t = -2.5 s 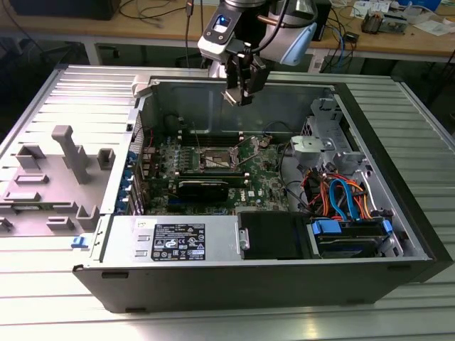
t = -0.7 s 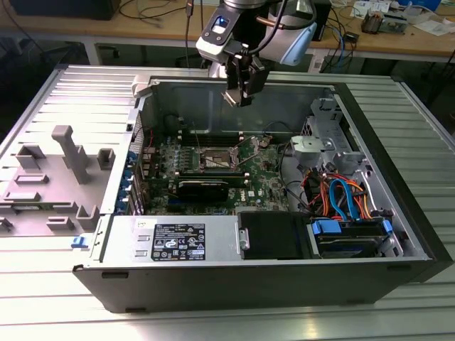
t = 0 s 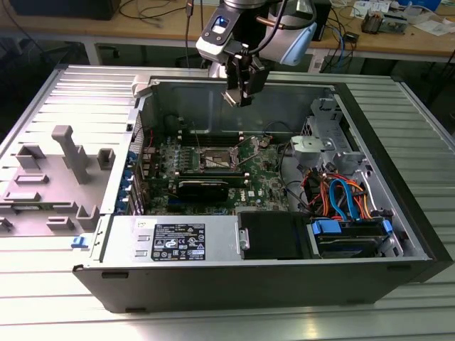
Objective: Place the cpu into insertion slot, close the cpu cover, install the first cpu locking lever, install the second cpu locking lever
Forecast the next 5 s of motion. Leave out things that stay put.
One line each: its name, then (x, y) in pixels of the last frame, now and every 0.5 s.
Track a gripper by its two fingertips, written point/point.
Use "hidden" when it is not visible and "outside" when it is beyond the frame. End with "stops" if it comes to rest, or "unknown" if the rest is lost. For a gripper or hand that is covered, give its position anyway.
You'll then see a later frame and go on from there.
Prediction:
gripper: (244, 104)/(233, 91) (244, 104)/(233, 91) (244, 105)/(233, 91) (243, 106)/(233, 93) (242, 107)/(233, 93) (241, 108)/(233, 94) (241, 108)/(233, 94) (240, 110)/(233, 96) (238, 111)/(233, 97) stops

